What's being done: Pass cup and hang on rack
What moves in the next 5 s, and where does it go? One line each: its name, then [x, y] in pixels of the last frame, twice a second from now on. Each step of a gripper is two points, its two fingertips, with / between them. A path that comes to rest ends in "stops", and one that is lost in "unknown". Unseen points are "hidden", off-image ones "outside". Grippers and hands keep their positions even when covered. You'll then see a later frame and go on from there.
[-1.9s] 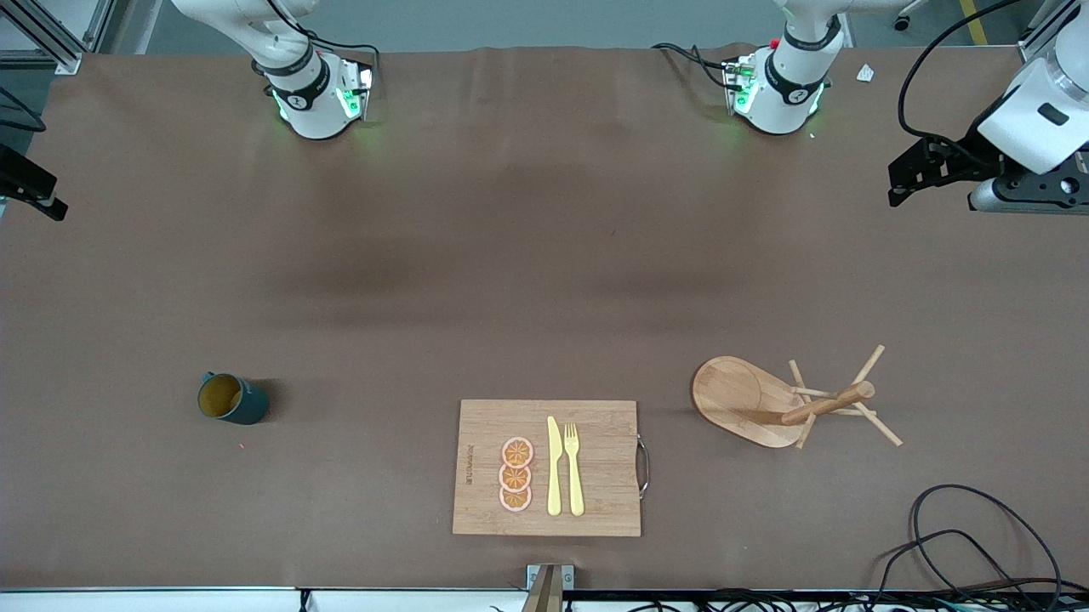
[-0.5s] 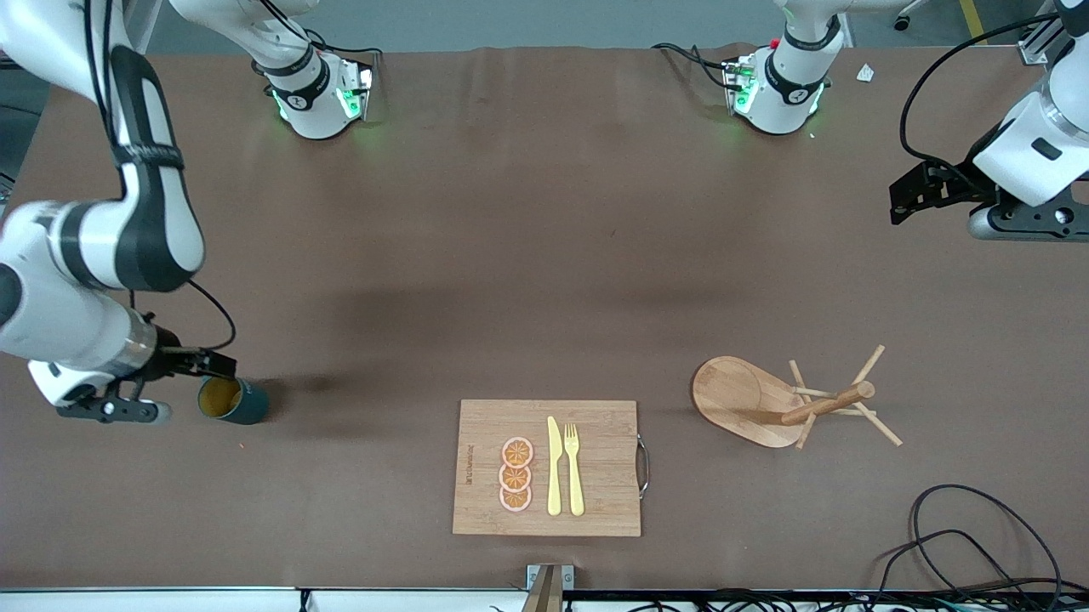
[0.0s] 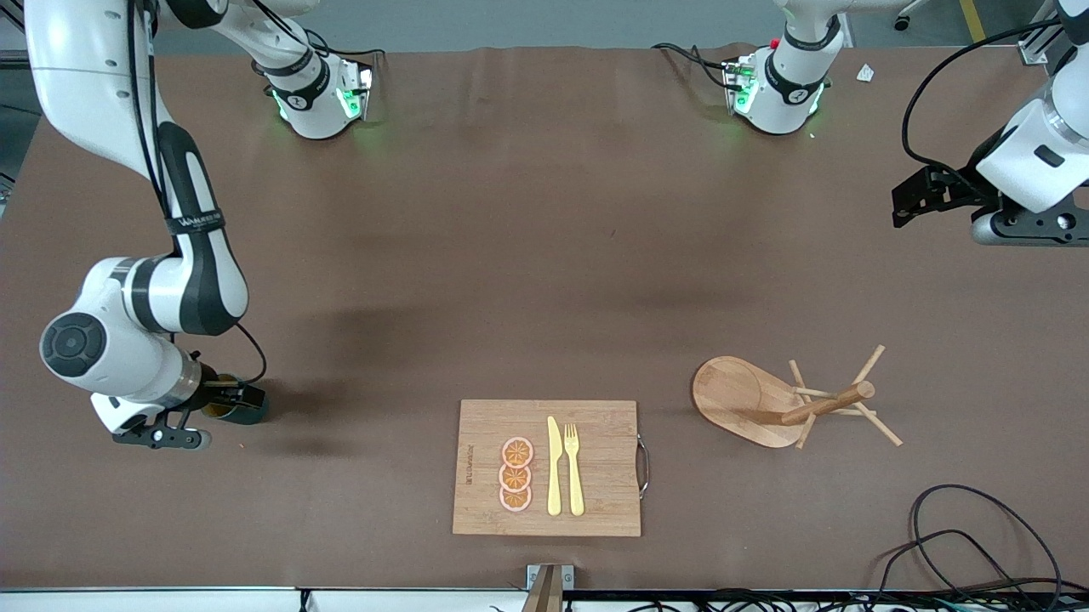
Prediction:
dark teal cup: [231, 400] [231, 400] [231, 404] [349, 385] [475, 364] [581, 347] [593, 345] [605, 344] [616, 343] stops
robot's left gripper: [898, 222]/[971, 224] [898, 225]/[970, 227] [897, 230]/[968, 231] [892, 230]/[964, 232] [870, 236]/[940, 241] [849, 241]/[918, 247] [851, 241]/[919, 246] [844, 238]/[912, 240] [780, 244]/[846, 238] [654, 269]/[704, 243] [600, 274]/[639, 241]
robot's right gripper: [204, 400]/[254, 404] [228, 403]/[252, 405] [239, 405]/[242, 405] [327, 384]/[329, 385] [474, 355]/[476, 356] [602, 335]/[604, 336] [616, 332]/[618, 333] [605, 330]/[627, 338] [466, 345]/[513, 367] [282, 372]/[338, 380] [131, 377]/[188, 389]

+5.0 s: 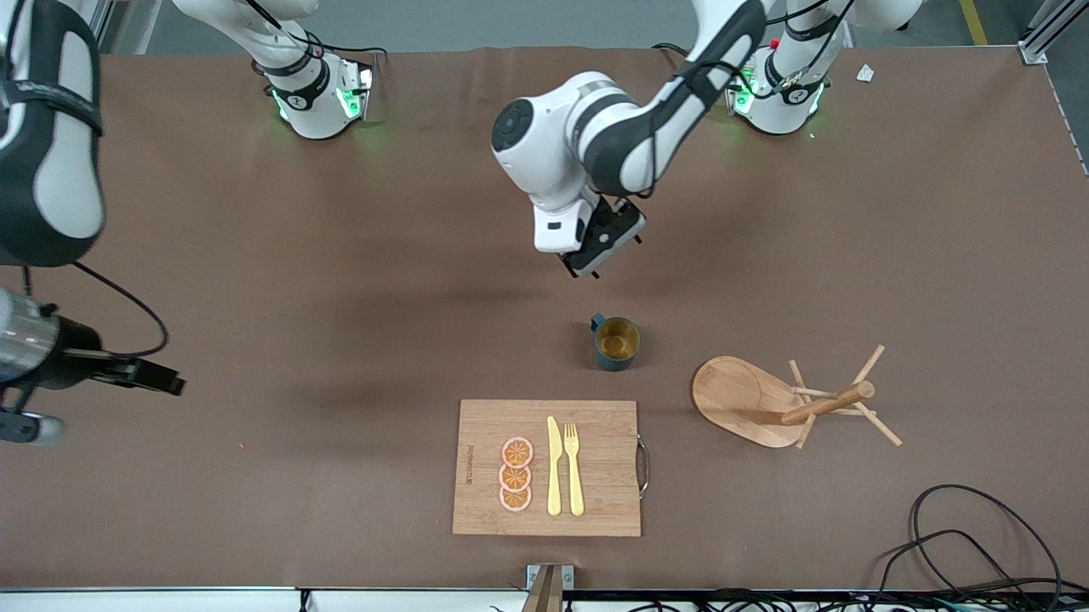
dark teal cup: [616, 343] [616, 343] [616, 343] [616, 343] [616, 343] [605, 342] [624, 333] [693, 327] [769, 333] [822, 346] [805, 366]
robot's left gripper: [598, 274]/[636, 241] [581, 296]/[613, 263] [580, 322]/[609, 298] [586, 329]/[611, 309] [596, 329]/[608, 320] [586, 332]/[593, 325] [593, 320]/[598, 311] [678, 312]/[679, 299] [778, 309]/[778, 294] [845, 338]/[842, 323] [814, 391]/[810, 375]
robot's right gripper: [124, 377]/[182, 388] [17, 337]/[89, 339] outside/[73, 274] outside/[74, 243] outside/[74, 237] outside/[74, 236] outside/[71, 236] outside/[71, 236] outside/[63, 235] outside/[60, 235] outside/[50, 233]

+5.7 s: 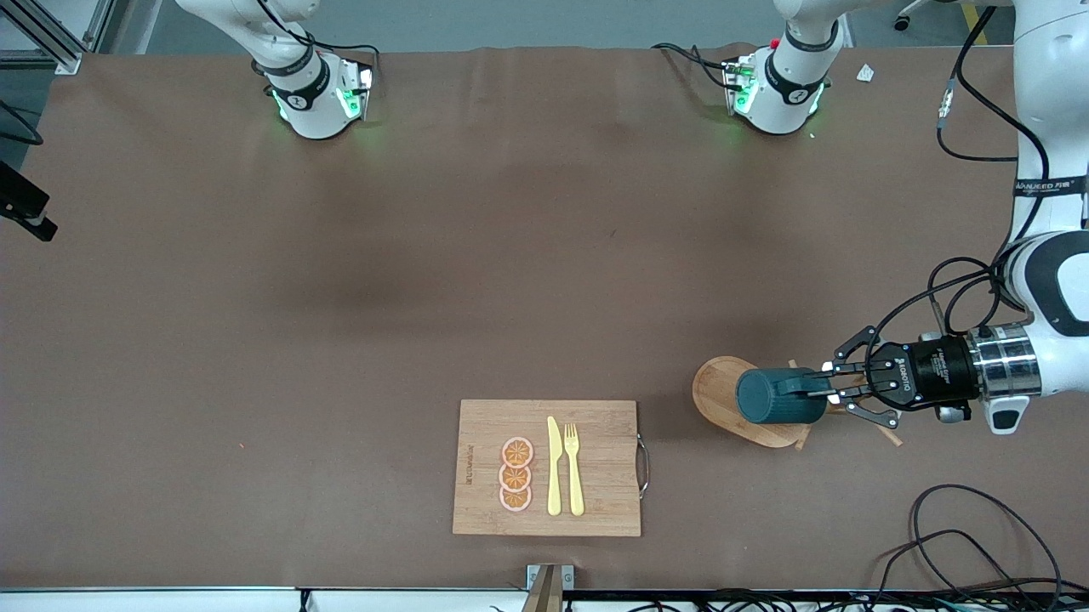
robot's left gripper: [809, 395]/[806, 381] [812, 392]/[810, 378] [812, 389]/[810, 375] [819, 393]/[816, 379] [821, 393]/[818, 379] [829, 407]/[820, 365] [852, 410]/[839, 345] [874, 355]/[875, 293] [890, 293]/[944, 256] [933, 231]/[1010, 219] [896, 201]/[968, 195]
robot's right gripper: outside/[48, 234] outside/[51, 235] outside/[52, 235] outside/[66, 237] stops

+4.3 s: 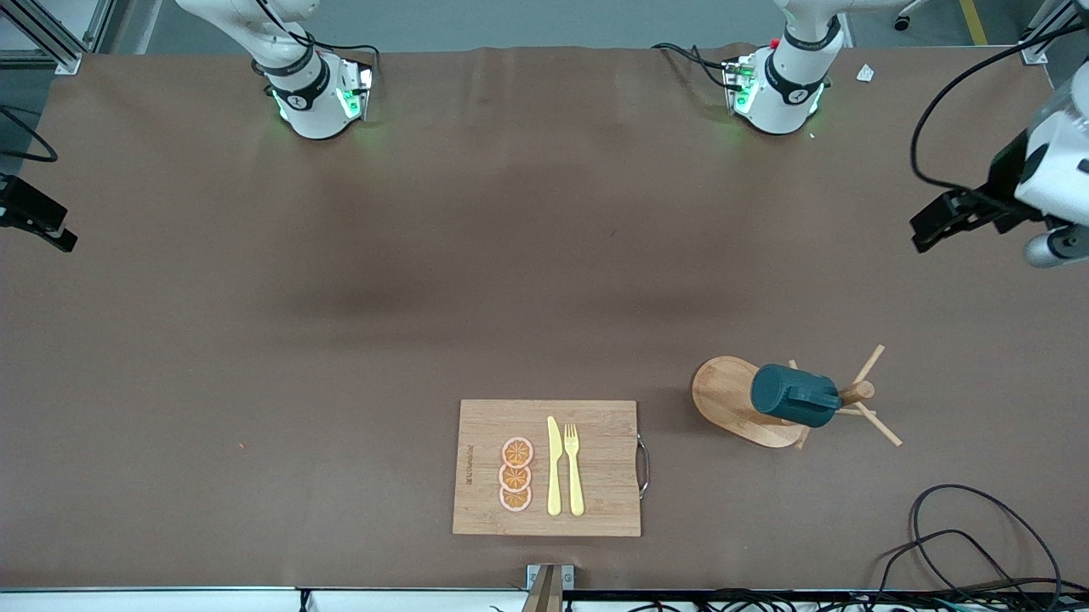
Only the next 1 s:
robot's left gripper: [919, 247]/[991, 229] [902, 210]/[974, 204] [906, 190]/[978, 187]

